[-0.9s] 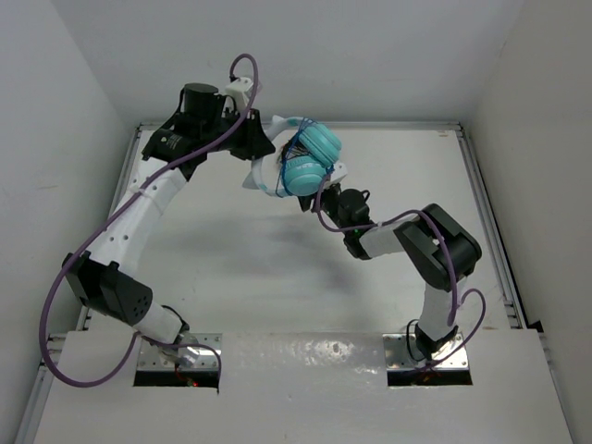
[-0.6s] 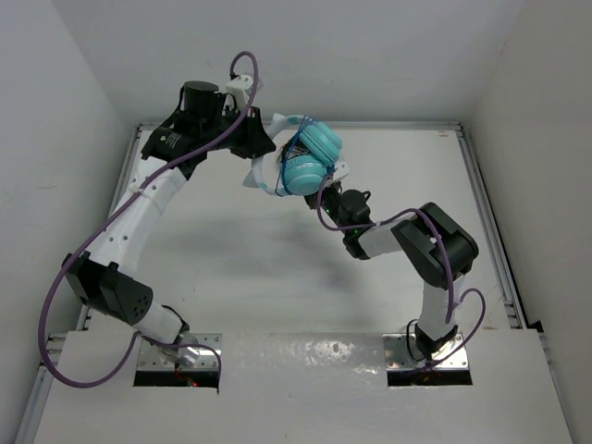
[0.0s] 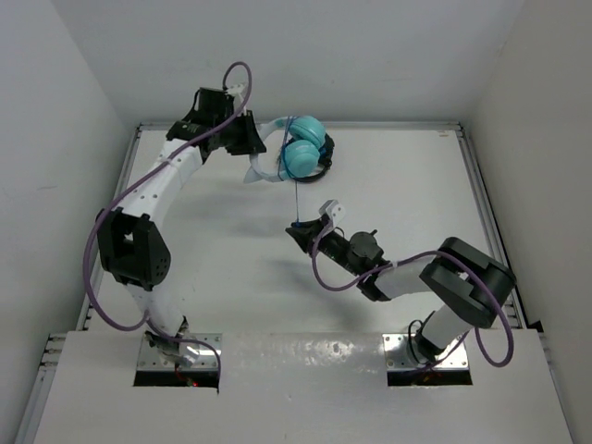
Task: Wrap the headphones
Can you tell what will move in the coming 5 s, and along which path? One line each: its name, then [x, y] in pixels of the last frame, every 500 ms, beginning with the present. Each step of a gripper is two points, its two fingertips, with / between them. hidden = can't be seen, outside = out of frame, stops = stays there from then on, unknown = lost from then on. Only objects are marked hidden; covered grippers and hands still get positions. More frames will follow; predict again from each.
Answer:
teal cat-ear headphones: [290, 149] [289, 184] [288, 206] [286, 225] [285, 237] [280, 227] [254, 190] [215, 158] [169, 151] stops
robot's left gripper: [260, 148]/[264, 147] [257, 170]/[261, 172] [265, 182]/[268, 185] [263, 187]/[267, 190] [264, 217]/[268, 219] [250, 204]/[254, 206] [229, 182]/[233, 183] [177, 153]/[182, 153] [141, 164]/[145, 162] [138, 166]/[158, 155] [119, 180]/[151, 170]
robot's right gripper: [287, 228]/[289, 225] [264, 226]/[266, 222] [271, 211]/[273, 208] [275, 210]/[280, 205] [292, 206]/[302, 196] [291, 192]/[319, 171] [312, 200]/[344, 180] [321, 205]/[353, 186] [324, 213]/[354, 195] [323, 213]/[353, 195] [329, 219]/[361, 206]

